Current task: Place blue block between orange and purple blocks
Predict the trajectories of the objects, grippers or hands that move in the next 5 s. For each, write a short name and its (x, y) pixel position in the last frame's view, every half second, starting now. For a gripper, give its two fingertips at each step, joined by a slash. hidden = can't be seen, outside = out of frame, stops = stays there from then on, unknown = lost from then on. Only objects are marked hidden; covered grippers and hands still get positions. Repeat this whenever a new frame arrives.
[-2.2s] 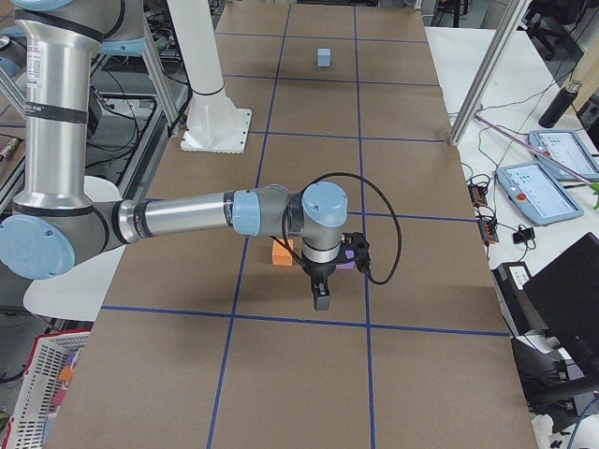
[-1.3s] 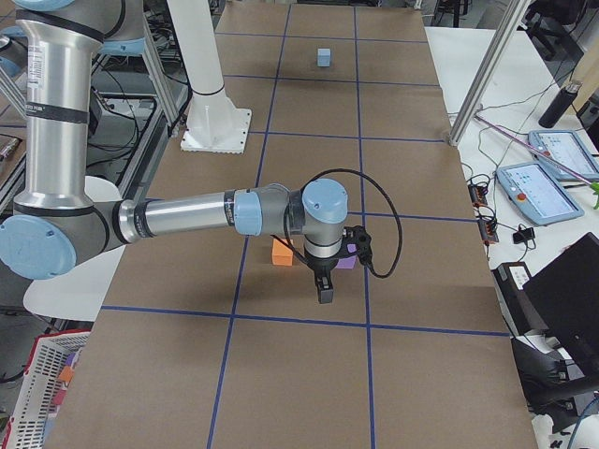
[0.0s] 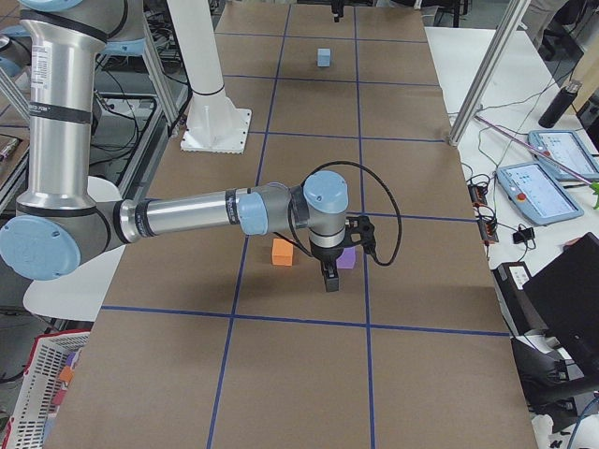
light blue block: (324, 58) (324, 58) (324, 58) (325, 61) (327, 68) (330, 75) (330, 91) (326, 116) hidden hidden hidden
robot's left gripper: (339, 21)/(334, 26) (333, 40)/(330, 47) (327, 50)/(325, 59) (324, 54)/(323, 63) (324, 57)/(323, 63) (330, 61)/(329, 67) (331, 100)/(330, 107) (326, 122)/(325, 129) (328, 117)/(327, 130) (347, 88)/(344, 101) (355, 42)/(349, 54)
robot's right gripper: (324, 257)/(330, 288) (324, 258)/(330, 288) (324, 258)/(329, 288) (324, 258)/(329, 288) (323, 258)/(329, 288) (324, 258)/(330, 288) (324, 257)/(330, 288) (324, 257)/(331, 287) (327, 253)/(335, 283) (338, 214)/(350, 242) (349, 151)/(356, 175)

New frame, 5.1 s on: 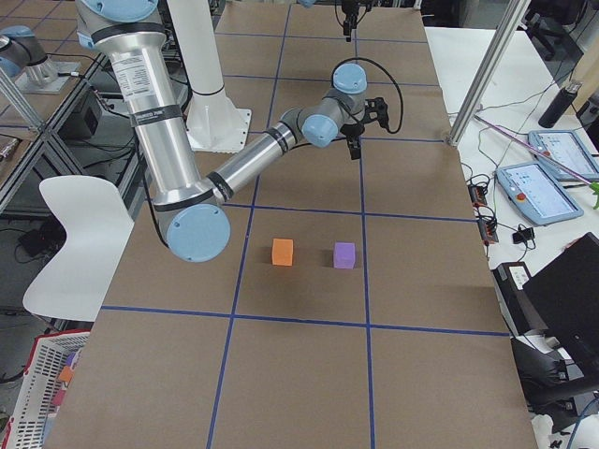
light blue block: hidden hidden hidden (324, 127) (324, 127) (324, 127) (327, 146) (331, 169) (335, 192) (330, 210) (325, 229)
robot's left gripper: (352, 32)/(347, 44) (346, 4)/(341, 16) outside stops
robot's right gripper: (348, 135)/(354, 157) (330, 105)/(332, 123) (322, 102)/(323, 117) (324, 111)/(324, 124) (323, 118)/(324, 131) (321, 122)/(321, 132) (329, 125)/(330, 134) (334, 144)/(336, 153) (331, 182)/(333, 192) (319, 220)/(321, 232) (315, 241)/(316, 254)

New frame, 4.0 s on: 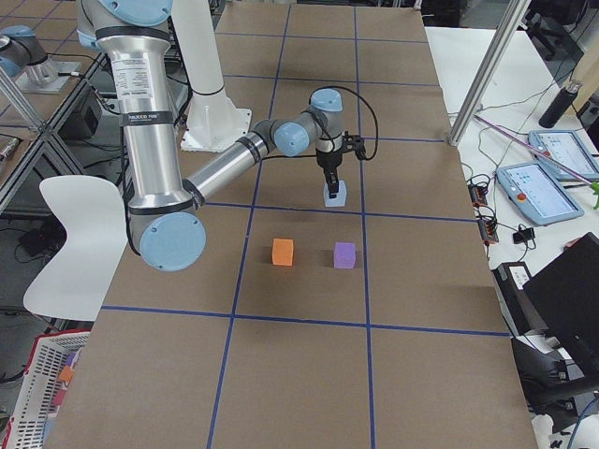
light blue block: (335, 194) (330, 212) (325, 231) (320, 248) (318, 252) stops
robot's right gripper: (330, 186)/(332, 196) (318, 223)/(320, 236) (315, 241)/(316, 254) (316, 240)/(316, 253) (314, 233)/(315, 255) (318, 224)/(320, 248) (325, 251)/(330, 280) (302, 287)/(306, 321) (295, 299)/(297, 334) stops

